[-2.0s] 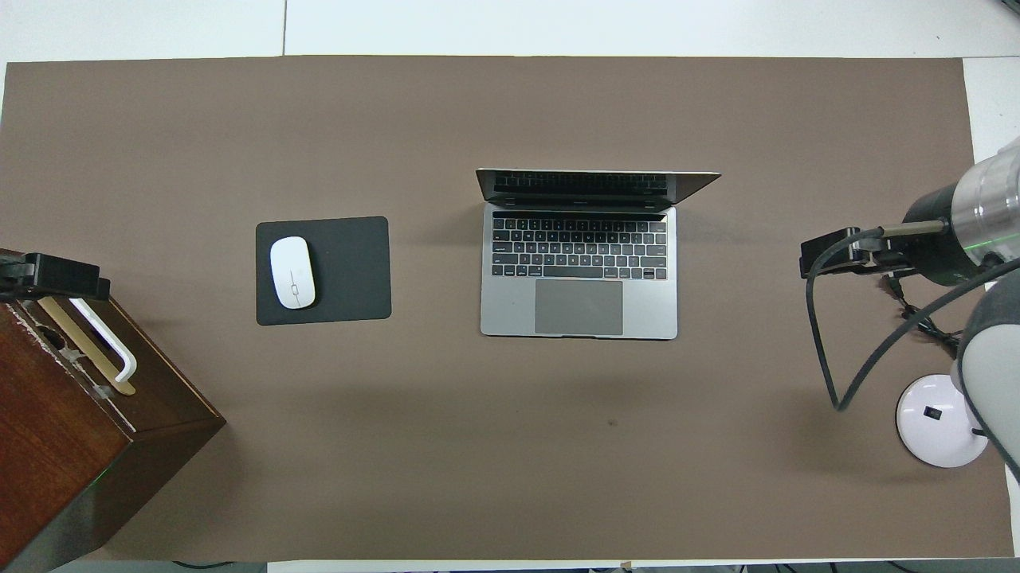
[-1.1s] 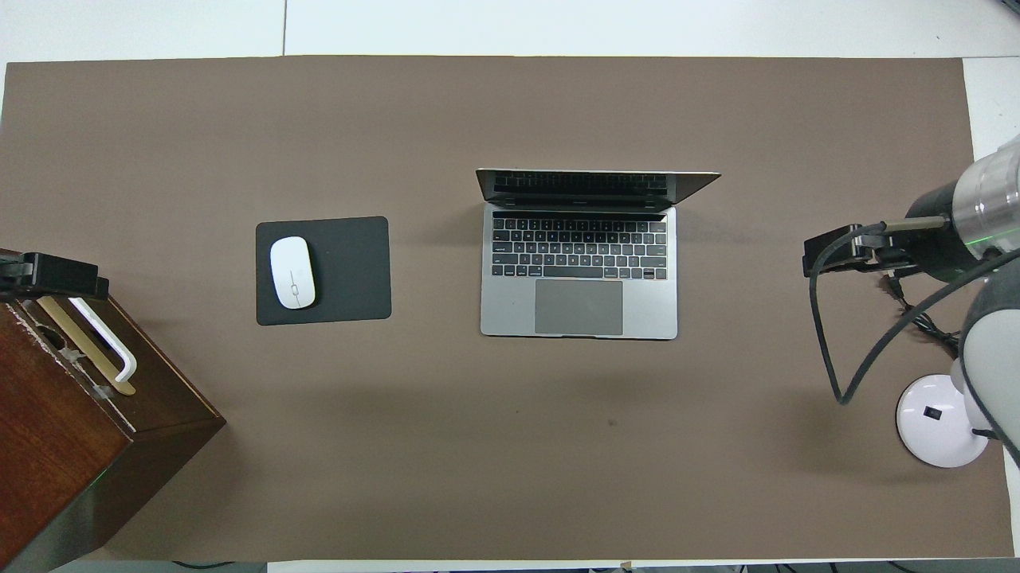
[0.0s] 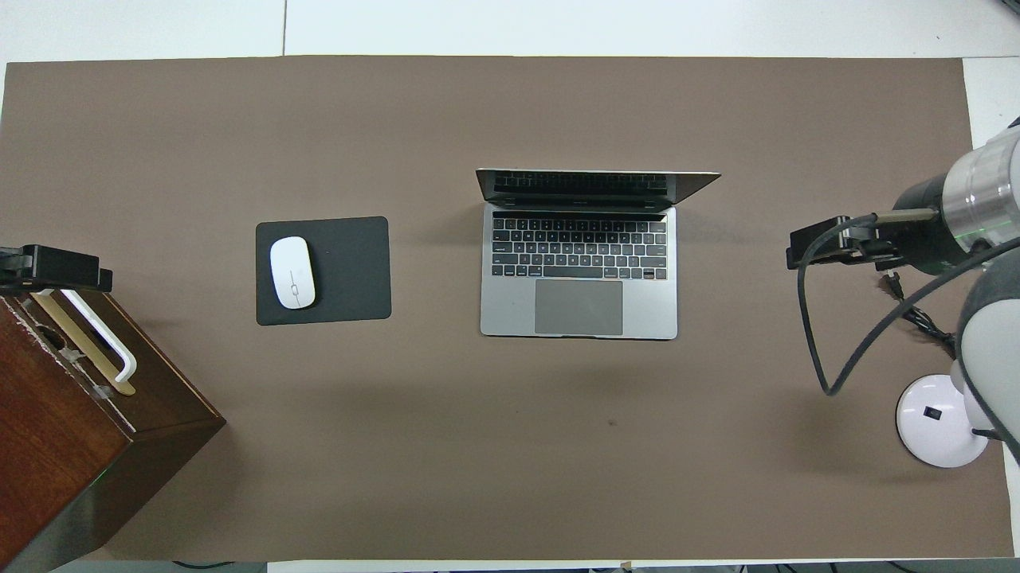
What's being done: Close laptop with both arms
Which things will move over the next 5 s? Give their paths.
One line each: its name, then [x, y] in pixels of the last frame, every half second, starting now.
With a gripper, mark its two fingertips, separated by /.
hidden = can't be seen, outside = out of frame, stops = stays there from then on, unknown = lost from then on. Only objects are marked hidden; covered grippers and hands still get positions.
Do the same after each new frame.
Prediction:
robot's left gripper: [100, 279]/[14, 284] [78, 276]/[58, 277] [79, 267]/[78, 267] [161, 240]/[160, 240] [295, 268]/[294, 268] [394, 304]/[394, 304] [444, 301]/[444, 301] [467, 297]/[467, 297] [476, 296]/[476, 296] [481, 296]/[481, 295] [486, 295]/[486, 295]
robot's right gripper: [875, 260]/[793, 258] [815, 232]/[741, 208] [773, 205]/[720, 149] [713, 185]/[682, 110] [681, 135]/[670, 96] [642, 94]/[642, 93] [621, 115]/[621, 115] [633, 150]/[632, 150] [639, 154]/[639, 154] [638, 152]/[638, 152] [631, 161]/[631, 161]

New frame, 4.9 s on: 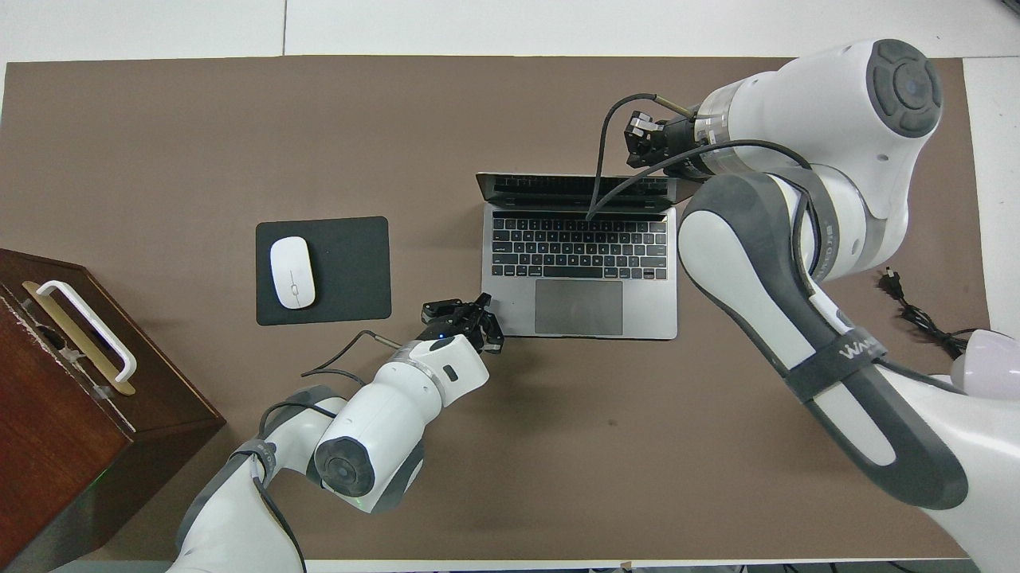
robot's right gripper: [634, 159]/[633, 159] [630, 164]/[630, 164] [624, 184]/[624, 183] [602, 224]/[601, 224] [595, 248]/[595, 248] [596, 262]/[595, 262] [596, 271]/[595, 271] stops

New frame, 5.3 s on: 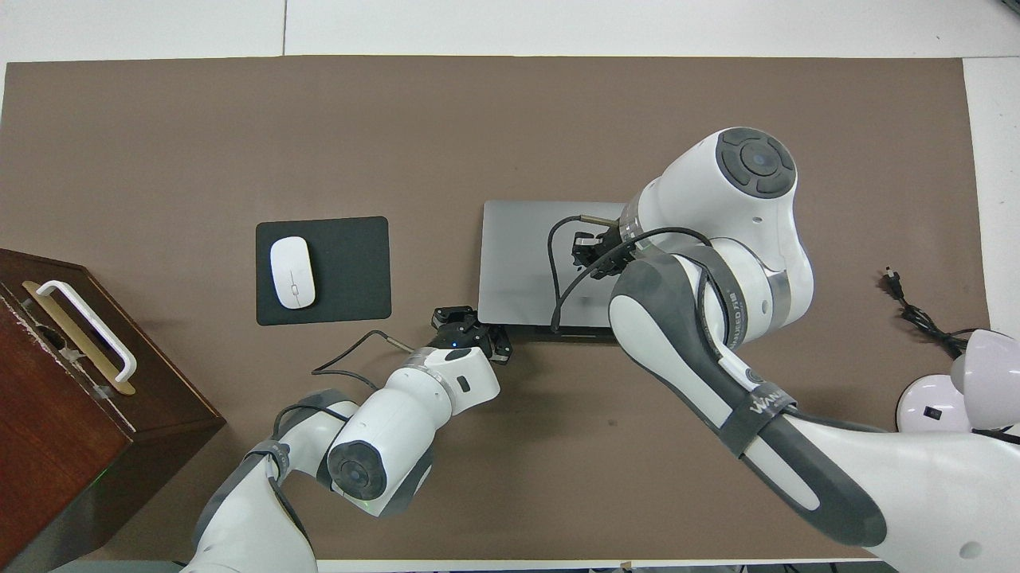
robot's left gripper: [495, 304]/[495, 304] [495, 304]/[495, 304] [495, 304]/[494, 304] [495, 304]/[494, 304] [492, 303]/[491, 302] [476, 307]/[475, 307] [459, 329]/[458, 329] [428, 344]/[427, 344] [324, 325]/[323, 325] [230, 319]/[219, 314] [184, 313]/[108, 287]
robot's right gripper: [596, 271]/[596, 271] [598, 274]/[597, 274] [609, 281]/[609, 281] [638, 294]/[637, 294] [704, 291]/[703, 291] [755, 281]/[719, 280] [807, 279]/[730, 276] [855, 270]/[777, 265] [902, 259]/[817, 256] [899, 272]/[815, 271] [903, 260]/[820, 259]

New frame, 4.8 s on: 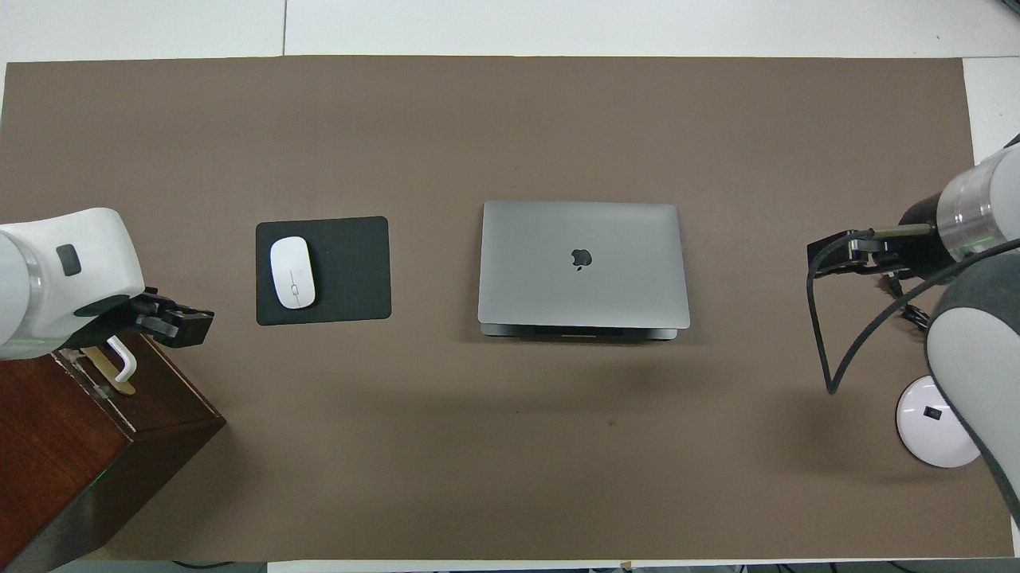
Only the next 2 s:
robot's left gripper: [203, 317]/[152, 296] [129, 301]/[44, 281] [118, 291]/[30, 279] [115, 271]/[30, 264] [104, 280]/[17, 274]

